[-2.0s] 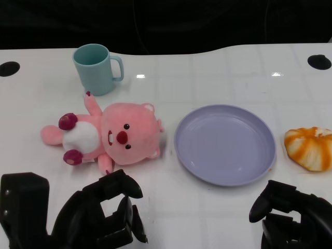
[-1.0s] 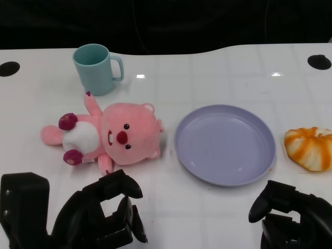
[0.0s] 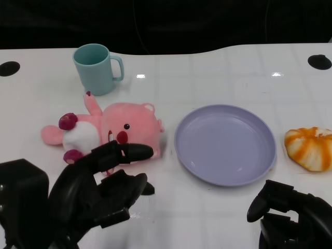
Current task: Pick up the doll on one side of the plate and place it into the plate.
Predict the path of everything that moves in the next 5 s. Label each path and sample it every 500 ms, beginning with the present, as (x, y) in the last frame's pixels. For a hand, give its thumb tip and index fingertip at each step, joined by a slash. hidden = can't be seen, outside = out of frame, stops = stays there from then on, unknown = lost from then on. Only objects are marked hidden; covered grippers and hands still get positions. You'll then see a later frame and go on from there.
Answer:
pink plush doll: (108, 134) (108, 134) (108, 134) (108, 134) (108, 134) (108, 133) (107, 129) (106, 130) (106, 133) (109, 133) (126, 124)
left robot hand: (145, 174)/(153, 153) (135, 158)/(139, 118) (120, 148)/(123, 94) (105, 152)/(111, 92) (95, 152)/(104, 97) (90, 153)/(101, 107) (89, 152)/(99, 112) (90, 154)/(97, 116) (90, 157)/(97, 115) (92, 156)/(97, 112) (108, 146)/(112, 102)

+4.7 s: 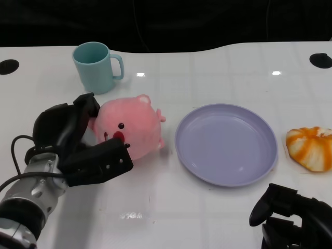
pink plush doll: (110, 132) (136, 120) (162, 107) (186, 113) (209, 123) (228, 132) (226, 134) (224, 135) stops
left robot hand: (93, 155)/(96, 110) (118, 141)/(123, 97) (143, 127)/(149, 83) (166, 130)/(174, 87) (187, 136)/(198, 96) (204, 140)/(216, 101) (205, 137)/(212, 92) (205, 134)/(208, 82) (204, 131)/(204, 75) (196, 132)/(199, 90) (168, 147)/(182, 128)
right robot hand: (264, 224)/(252, 225) (262, 225)/(250, 226) (261, 226)/(249, 227) (258, 228)/(246, 229) (255, 231)/(242, 232) (253, 233)/(240, 234) (255, 233)/(242, 234) (258, 232)/(244, 234) stops

